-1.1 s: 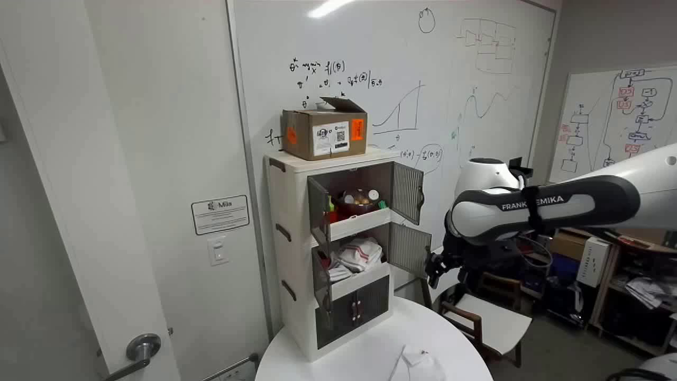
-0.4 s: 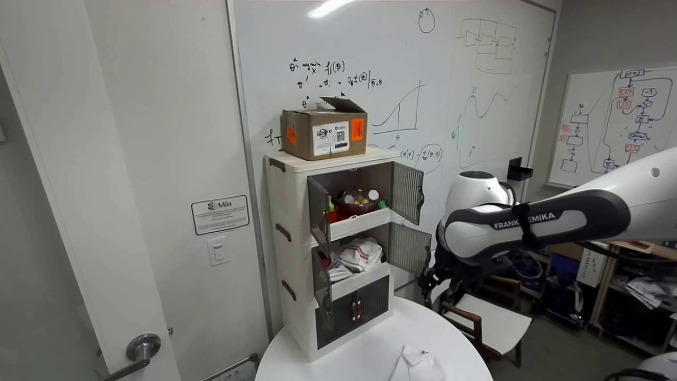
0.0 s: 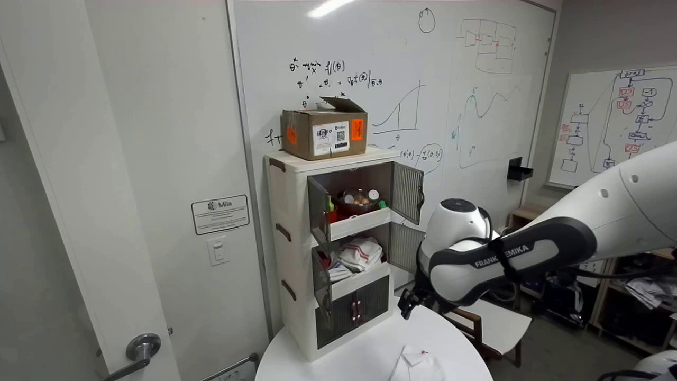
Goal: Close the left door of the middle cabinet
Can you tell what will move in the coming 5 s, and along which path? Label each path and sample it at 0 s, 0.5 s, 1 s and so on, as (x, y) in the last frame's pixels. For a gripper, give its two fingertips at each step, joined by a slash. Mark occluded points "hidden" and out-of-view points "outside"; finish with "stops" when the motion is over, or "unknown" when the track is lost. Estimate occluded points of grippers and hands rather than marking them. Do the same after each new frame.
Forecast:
gray translucent cabinet door: (322, 287) (322, 287) (322, 287) (322, 287) (322, 287) (322, 287) (321, 287) (321, 287) (335, 277) (336, 266) (336, 266)
gripper: (428, 304)/(405, 316) (400, 317)/(375, 326) (378, 301)/(354, 304) (379, 301)/(354, 304) (367, 306)/(344, 311) (349, 296)/(328, 305) (337, 283)/(318, 295) (324, 286)/(305, 301) (347, 272)/(329, 286) (406, 240)/(386, 251) (419, 244)/(396, 253)

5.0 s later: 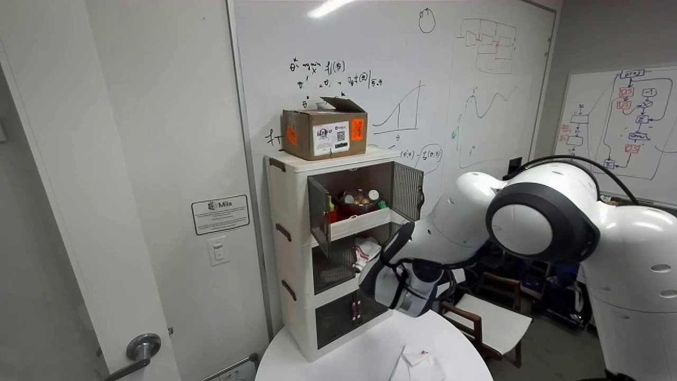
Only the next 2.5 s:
gripper: (419, 244)/(396, 253) (395, 272)/(372, 279) (410, 303)/(390, 313) (409, 325)/(390, 333) (389, 268)/(367, 269) (390, 207)/(366, 209)

